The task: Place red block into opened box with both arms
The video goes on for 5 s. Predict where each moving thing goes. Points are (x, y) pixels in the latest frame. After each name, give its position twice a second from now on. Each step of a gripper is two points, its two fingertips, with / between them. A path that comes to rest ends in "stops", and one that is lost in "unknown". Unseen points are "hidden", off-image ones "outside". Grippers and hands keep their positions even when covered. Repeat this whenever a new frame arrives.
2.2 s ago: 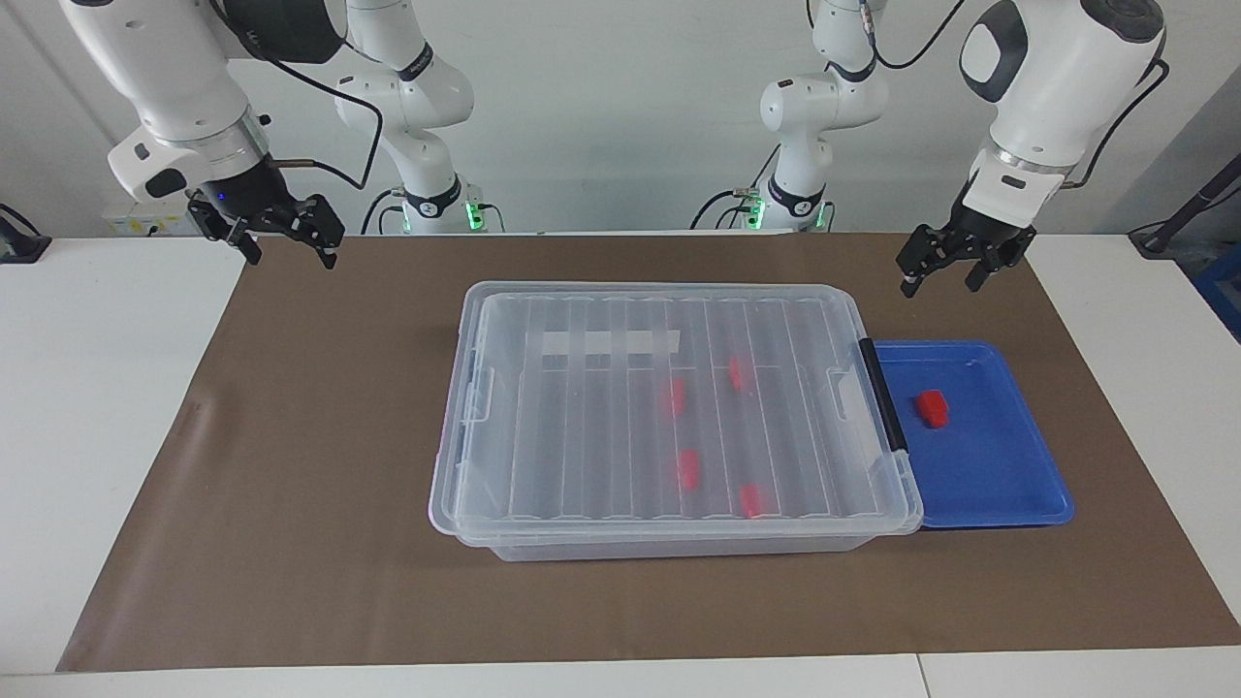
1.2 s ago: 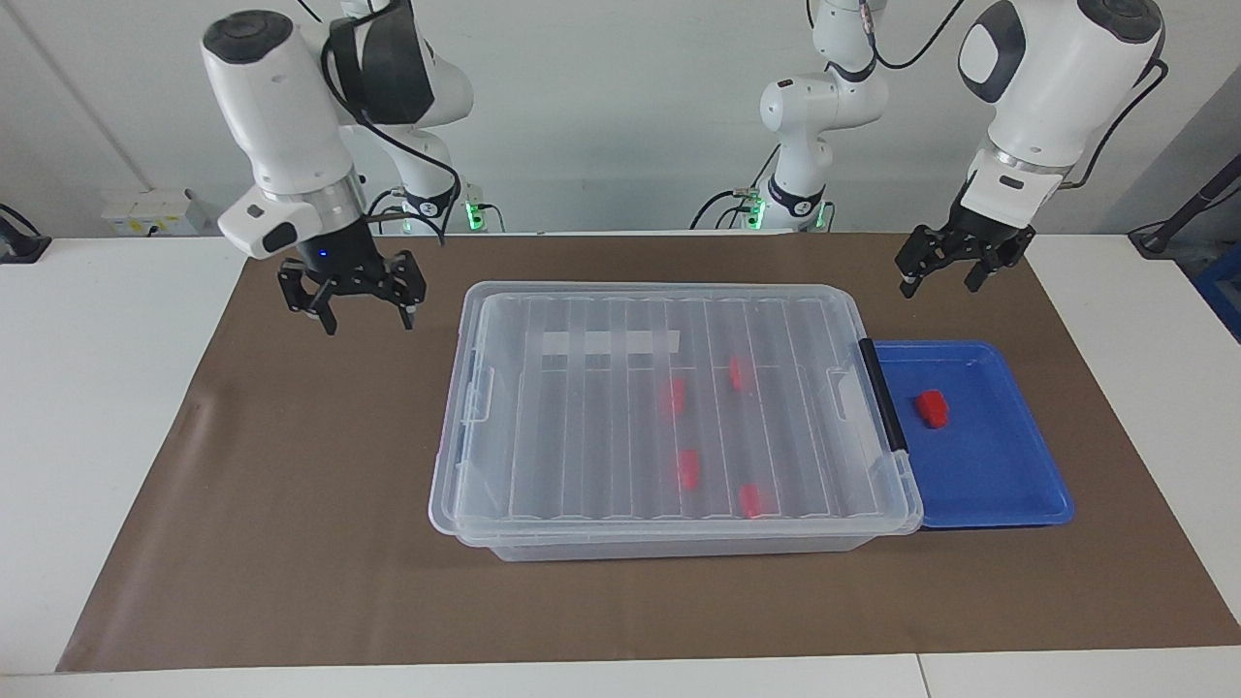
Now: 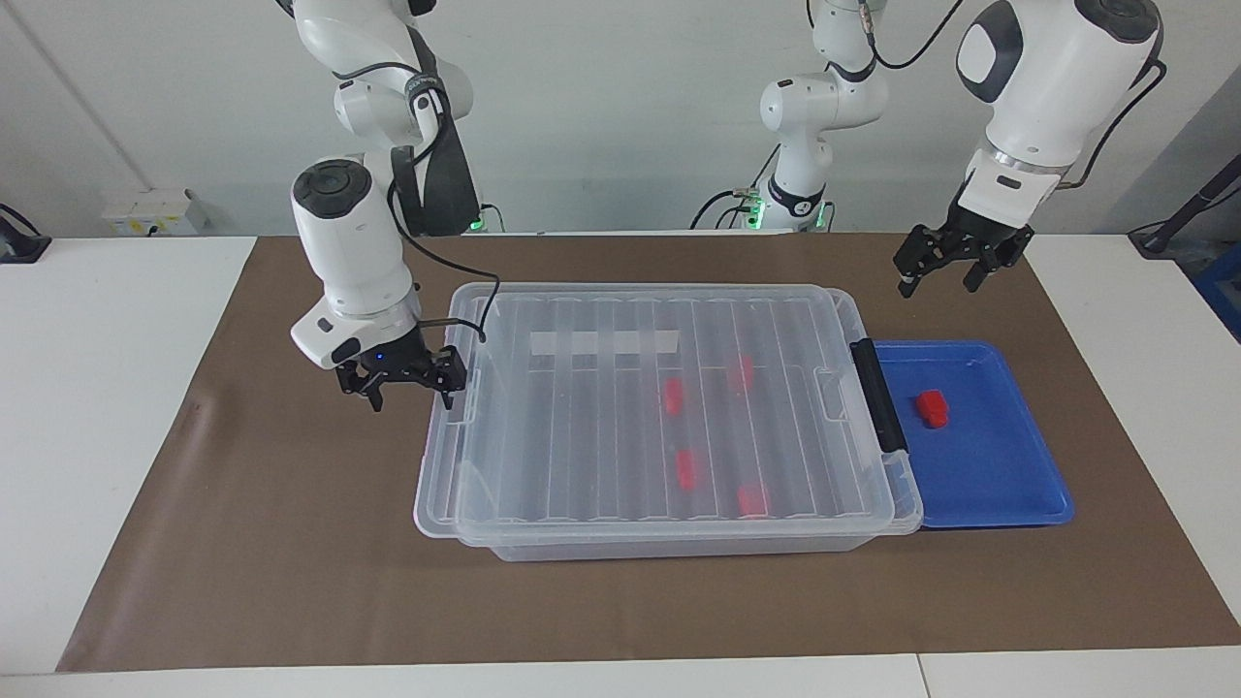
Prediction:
clear plastic lid: (650, 401) (610, 401) (569, 401) (540, 400) (518, 399) stops
robot's left gripper: (909, 292)/(970, 286) (909, 292)/(970, 286) (913, 293)/(973, 286) (930, 302)/(992, 292) (940, 344)/(997, 333) (938, 384)/(990, 371) (942, 406)/(991, 395) (925, 412)/(973, 403) (920, 413)/(967, 404) (916, 415)/(962, 406) (926, 417)/(948, 412)
robot's right gripper: (381, 406)/(446, 405) (337, 411)/(403, 411) (301, 408)/(368, 410) (270, 399)/(338, 404) (246, 388)/(314, 396) (240, 378)/(310, 386) (246, 311)/(315, 317) (250, 260)/(319, 265) stops

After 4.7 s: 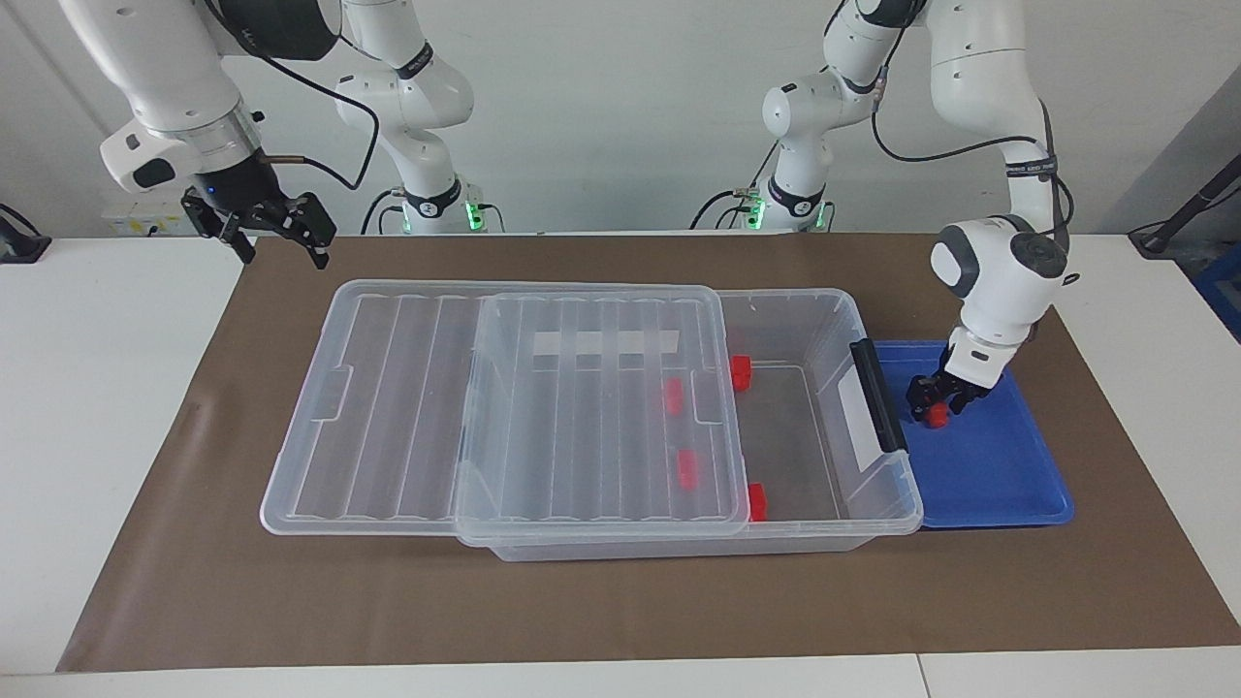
red block: (933, 407) (939, 406) (955, 389) (982, 334) (898, 332) (852, 356) (811, 387) (785, 428) (777, 442) stops
robot's left gripper: (919, 416)/(957, 409) (928, 417)/(944, 413) (943, 396)/(961, 391) (973, 340)/(992, 333) (888, 340)/(906, 331) (841, 368)/(858, 360) (808, 389)/(824, 382) (775, 439)/(791, 432) (769, 451)/(785, 443) (764, 445)/(807, 423) (791, 422)/(831, 392)

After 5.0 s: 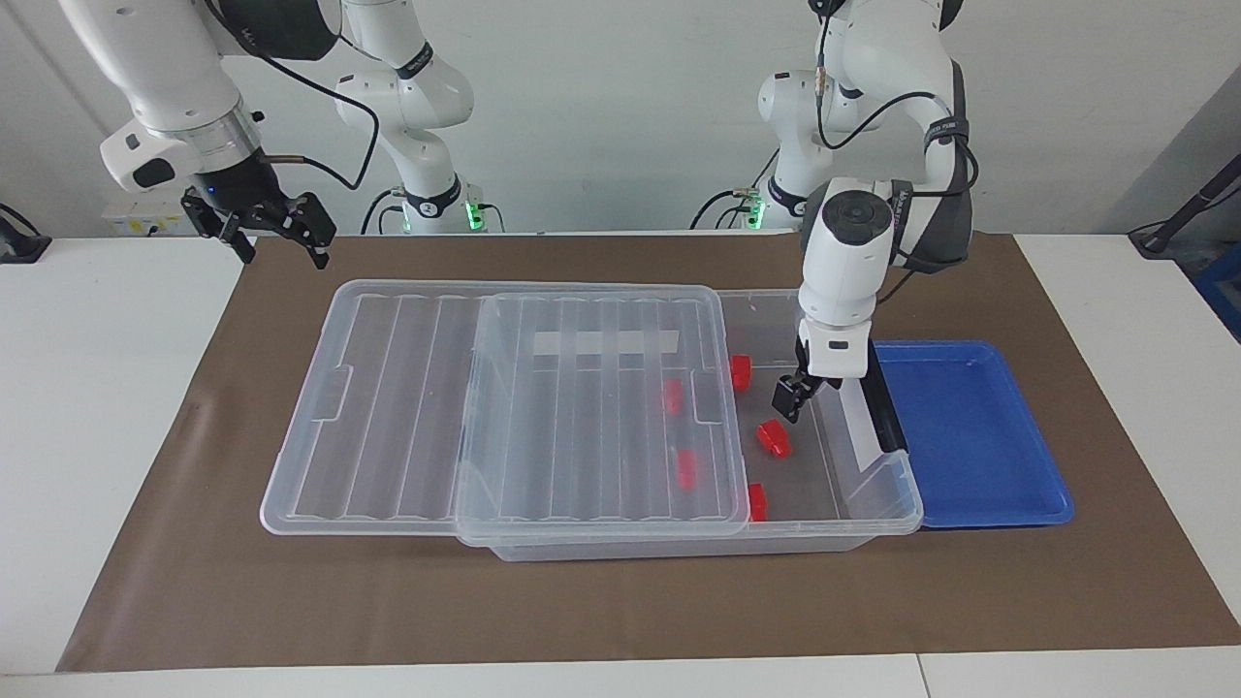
robot's left gripper: (793, 419)/(833, 388) (845, 380)/(882, 342) (927, 301)/(984, 277) (919, 288)/(978, 270) (903, 293)/(959, 277) (901, 290)/(958, 279) (908, 288)/(966, 280) stops
robot's right gripper: (252, 258)/(321, 264) (252, 258)/(321, 264) (252, 258)/(321, 264) (252, 258)/(321, 264) (252, 258)/(321, 264) (252, 258)/(321, 264) (252, 258)/(321, 264) (252, 258)/(321, 264) (251, 258)/(320, 264) (224, 300)/(264, 301) (232, 392)/(232, 392)

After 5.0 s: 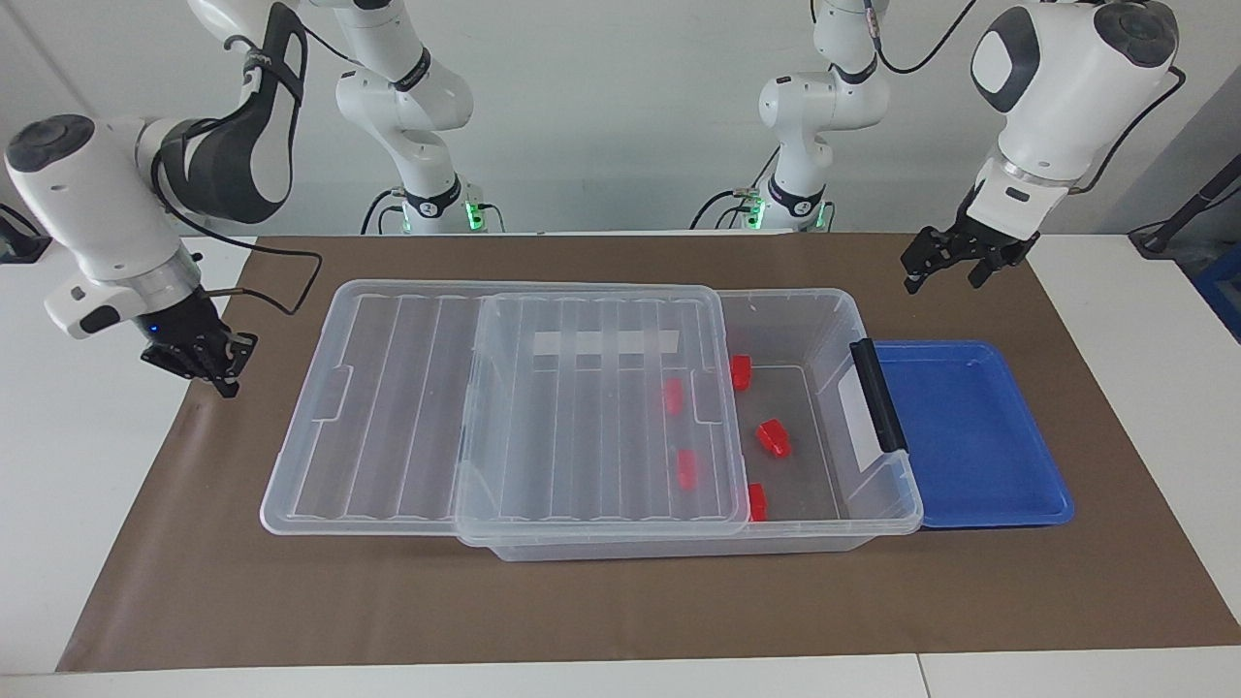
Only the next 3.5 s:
clear plastic lid: (512, 399) (512, 399) (539, 399) (601, 399) (647, 401) (671, 401) stops
robot's right gripper: (229, 389)/(229, 389) (272, 422)/(272, 422) (308, 434)/(309, 434) (378, 431)/(378, 431) (439, 422)/(440, 422) (445, 421)/(446, 421) (363, 412)/(398, 408) (275, 283)/(345, 288)

